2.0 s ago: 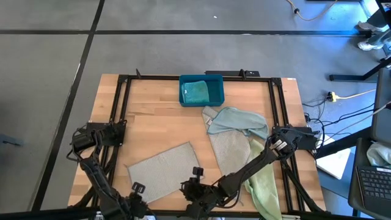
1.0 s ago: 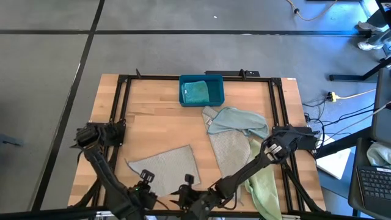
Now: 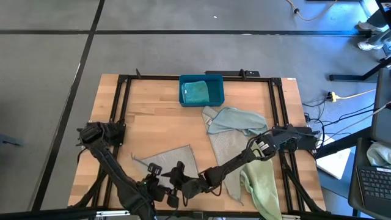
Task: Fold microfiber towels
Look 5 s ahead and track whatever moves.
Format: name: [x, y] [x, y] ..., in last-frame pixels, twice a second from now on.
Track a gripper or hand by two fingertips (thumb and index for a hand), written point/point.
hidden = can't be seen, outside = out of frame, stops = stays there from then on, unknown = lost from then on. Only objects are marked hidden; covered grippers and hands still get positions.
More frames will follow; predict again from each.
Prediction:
gray microfiber towel: [168, 172] [172, 171] [174, 171] [174, 171] [174, 172] [176, 174] [177, 176] [179, 176] [181, 173] [185, 170] [184, 170]
robot's left gripper: [158, 179]/[158, 179] [167, 181]/[167, 181] [164, 180]/[164, 180] [166, 184]/[166, 184] [161, 172]/[160, 173] [159, 167]/[159, 169] [161, 181]/[159, 184] [165, 173]/[163, 176] [174, 166]/[171, 171] [178, 167]/[175, 172] [182, 163]/[178, 168]
robot's right gripper: [158, 186]/[161, 176] [160, 183]/[163, 174] [160, 187]/[162, 180] [160, 185]/[161, 180] [162, 188]/[162, 187] [166, 194]/[167, 194] [172, 204]/[172, 204] [175, 202]/[175, 201] [187, 196]/[187, 196] [196, 189]/[196, 188] [192, 186]/[192, 186]

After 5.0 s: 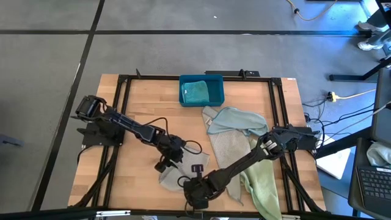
gray microfiber towel: [184, 170] [183, 171] [182, 171] [182, 171] [182, 169] [182, 167] [182, 165] [183, 162] stops
robot's left gripper: [182, 163]/[178, 168] [179, 169]/[175, 173] [176, 170]/[172, 174] [177, 169]/[173, 173] [175, 171]/[175, 171] [173, 163]/[173, 163] [170, 150]/[170, 151] [169, 145]/[169, 145] [173, 142]/[173, 142] [171, 140]/[171, 142] [174, 138]/[174, 141]
robot's right gripper: [192, 186]/[192, 186] [191, 186]/[191, 185] [192, 184]/[192, 183] [192, 184]/[192, 183] [192, 184]/[192, 183] [192, 182]/[192, 181] [195, 171]/[195, 170] [196, 161]/[196, 160] [198, 158]/[198, 157] [198, 157]/[198, 156] [197, 159]/[199, 153]

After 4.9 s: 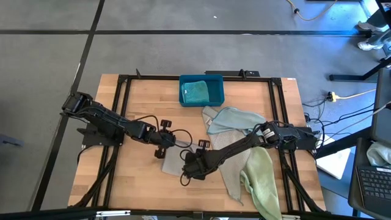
gray microfiber towel: [183, 160] [183, 160] [183, 160] [183, 160] [183, 160] [183, 160] [183, 160] [183, 158] [183, 156] [183, 153] [183, 149]
robot's left gripper: [174, 138]/[173, 141] [174, 139]/[173, 142] [172, 144]/[171, 147] [167, 151]/[166, 154] [163, 155]/[162, 159] [162, 161]/[161, 164] [164, 167]/[162, 170] [164, 167]/[163, 170] [164, 167]/[163, 170] [158, 163]/[157, 165] [154, 161]/[153, 164]
robot's right gripper: [198, 159]/[198, 155] [201, 158]/[204, 149] [197, 160]/[199, 151] [183, 187]/[185, 178] [190, 185]/[191, 176] [192, 183]/[193, 175] [185, 180]/[185, 171] [184, 173]/[183, 166] [184, 170]/[184, 169] [180, 164]/[180, 164] [182, 147]/[182, 147]

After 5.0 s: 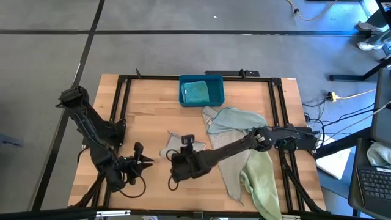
gray microfiber towel: [183, 149] [186, 122] [194, 101] [195, 83] [197, 87] [199, 94] stops
robot's left gripper: [154, 161]/[153, 164] [153, 161]/[153, 164] [153, 161]/[153, 164] [154, 154]/[154, 157] [158, 143]/[159, 146] [173, 130]/[174, 133] [187, 113]/[187, 117] [182, 88]/[184, 95] [187, 85]/[189, 92] [184, 80]/[185, 83] [184, 85]/[184, 89]
robot's right gripper: [182, 147]/[182, 147] [186, 114]/[186, 113] [193, 84]/[193, 84] [196, 64]/[196, 64] [201, 89]/[201, 89] [198, 86]/[198, 86] [201, 84]/[201, 84] [197, 84]/[196, 84] [194, 88]/[194, 87] [198, 82]/[198, 82] [199, 82]/[199, 82]

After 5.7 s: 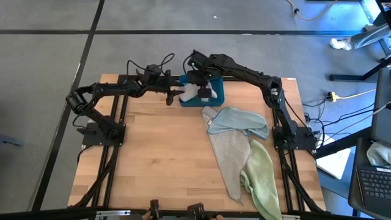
gray microfiber towel: [197, 92] [195, 92] [196, 89] [197, 80] [199, 86] [201, 89] [202, 91] stops
hand on the left: [152, 218]/[150, 211] [152, 217]/[149, 210] [153, 215]/[151, 209] [155, 207]/[154, 199] [157, 214]/[155, 208] [157, 215]/[155, 210] [157, 215]/[155, 209] [156, 211]/[156, 204] [157, 211]/[157, 202] [158, 211]/[159, 202] [150, 214]/[149, 207]
hand on the right: [213, 219]/[219, 216] outside [215, 215]/[221, 211] [222, 201]/[225, 194] [224, 210]/[229, 203] [228, 208]/[233, 202] [232, 205]/[238, 197] [232, 204]/[237, 196] [229, 200]/[233, 193] [226, 202]/[229, 195] outside
robot's left gripper: [184, 86]/[185, 91] [184, 84]/[185, 90] [187, 80]/[187, 80] [191, 63]/[191, 63] [192, 82]/[192, 82] [190, 85]/[190, 85] [190, 88]/[190, 88] [190, 89]/[190, 89] [190, 87]/[190, 88] [191, 87]/[191, 90] [187, 83]/[188, 88]
robot's right gripper: [196, 83]/[196, 83] [193, 87]/[193, 87] [199, 85]/[199, 85] [205, 67]/[205, 67] [206, 85]/[206, 85] [206, 93]/[206, 92] [207, 91]/[207, 91] [206, 92]/[206, 92] [213, 91]/[212, 89] [212, 90]/[212, 86] [207, 90]/[207, 82]

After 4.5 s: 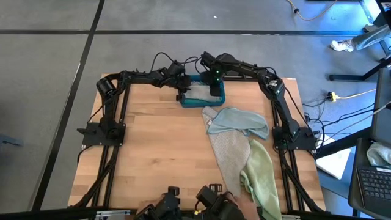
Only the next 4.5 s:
hand on the left: [158, 211]/[159, 202] [150, 214]/[149, 207] [142, 218]/[140, 211] outside outside outside outside outside outside outside
robot's left gripper: [191, 87]/[191, 90] [187, 83]/[188, 88] [180, 76]/[181, 81] [176, 78]/[177, 84] [181, 92]/[181, 98] [186, 94]/[185, 99] [189, 120]/[187, 126] [190, 127]/[188, 133] stops
robot's right gripper: [212, 90]/[212, 86] [207, 90]/[207, 82] [215, 99]/[216, 93] [215, 103]/[217, 97] [229, 125]/[232, 119] [233, 167]/[237, 161] [243, 185]/[249, 181] [251, 185]/[257, 180] [247, 189]/[252, 184] [251, 184]/[253, 183]

